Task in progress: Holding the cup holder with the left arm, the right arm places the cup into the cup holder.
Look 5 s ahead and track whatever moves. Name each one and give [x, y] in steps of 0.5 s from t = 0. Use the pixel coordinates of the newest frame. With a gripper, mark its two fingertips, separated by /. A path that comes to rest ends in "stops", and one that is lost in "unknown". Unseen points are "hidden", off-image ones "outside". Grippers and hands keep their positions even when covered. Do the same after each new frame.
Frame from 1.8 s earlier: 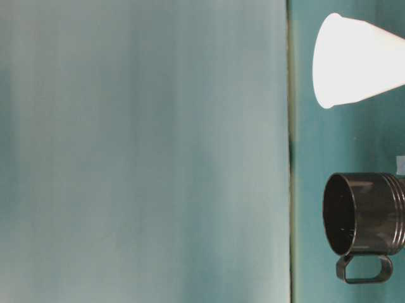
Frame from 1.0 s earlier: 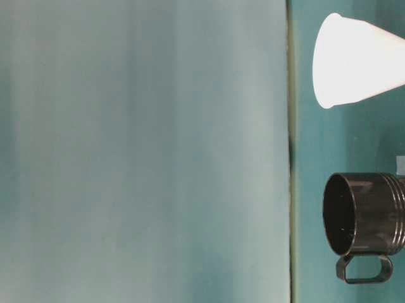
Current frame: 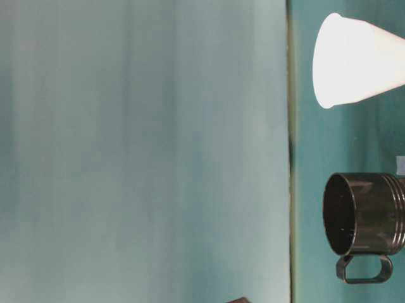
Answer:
robot's left gripper: outside [263, 297]/[264, 298] [283, 283]/[284, 283] [308, 283]/[310, 284] [298, 272]/[299, 273] [285, 252]/[314, 276] [314, 253]/[352, 281] [350, 257]/[393, 281] [353, 251]/[397, 273] [355, 245]/[399, 265] [355, 246]/[399, 266]
robot's right gripper: outside [264, 6]/[264, 6] [276, 43]/[276, 43] [283, 54]/[283, 54] [294, 57]/[291, 55] [295, 72]/[280, 64] [321, 70]/[299, 63] [341, 68]/[316, 60] [355, 71]/[328, 62] stops

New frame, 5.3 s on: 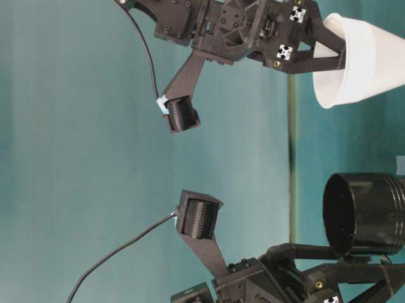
white paper cup: [359, 61] [354, 51] [355, 52] [356, 53] [352, 54] [321, 56] [266, 65] [206, 77] [203, 93] [229, 98] [247, 98]
black cup holder with handle: [371, 216] [371, 215] [372, 212] [372, 209] [369, 204] [354, 196] [340, 173] [328, 139] [317, 119] [319, 114] [320, 109]
robot's left gripper: [357, 246]/[402, 266] [369, 249]/[394, 260] [379, 253]/[391, 259] [376, 247]/[388, 253] [373, 243]/[385, 248] [352, 236]/[362, 240] [336, 217]/[346, 220] [329, 184]/[339, 185] [319, 164]/[327, 164] [317, 161]/[326, 161] [318, 160]/[327, 161]
robot's right gripper: [358, 70]/[331, 61] [366, 63]/[349, 58] [359, 66]/[352, 63] [353, 62]/[352, 61] [354, 60]/[353, 60] [321, 66]/[320, 65] [263, 63]/[263, 62] [214, 81]/[214, 81] [211, 98]/[211, 98] [236, 103]/[236, 102] [251, 106]/[251, 106]

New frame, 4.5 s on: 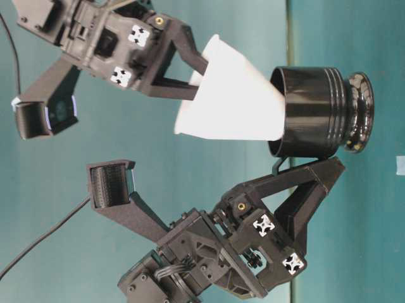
white paper cup: [230, 98] [248, 98] [263, 98] [269, 98] [268, 95] [284, 93] [312, 93] [306, 90] [304, 88] [339, 92] [349, 123]
black cup holder with handle: [319, 114] [320, 109] [321, 105] [324, 103] [319, 101] [327, 104] [348, 110] [342, 105] [340, 101] [376, 104] [389, 122]
robot's left gripper: [317, 161]/[326, 161] [318, 160]/[327, 161] [312, 153]/[320, 153] [314, 152]/[322, 152] [314, 151]/[322, 151] [312, 150]/[321, 150] [327, 160]/[337, 161] [325, 158]/[335, 158] [328, 156]/[338, 156] [357, 156]/[368, 156] [388, 173]/[401, 174]
robot's right gripper: [236, 103]/[236, 102] [253, 105]/[253, 104] [266, 109]/[266, 109] [272, 108]/[272, 107] [278, 114]/[270, 101] [269, 123]/[262, 106] [236, 137]/[235, 119] [200, 133]/[206, 115] [185, 94]/[194, 82] [215, 60]/[221, 50] [221, 56]/[229, 44]

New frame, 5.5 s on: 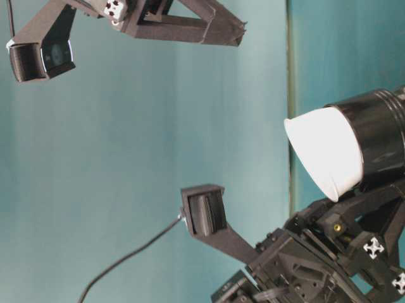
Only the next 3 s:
white paper cup: [342, 146] [341, 140] [349, 118] [350, 123] [351, 127] stops
black cup holder with handle: [379, 136] [379, 131] [388, 121] [389, 124] stops
robot's left gripper: [400, 185]/outside [393, 175]/outside [382, 170]/[395, 170] [370, 174]/outside [370, 178]/outside [341, 186]/[379, 193] [318, 213]/[351, 225]
robot's right gripper: [234, 47]/[239, 36] [236, 44]/[241, 34] [233, 40]/[239, 31] [234, 38]/[240, 29] [234, 37]/[240, 28] [234, 37]/[240, 28] [234, 31]/[240, 25]

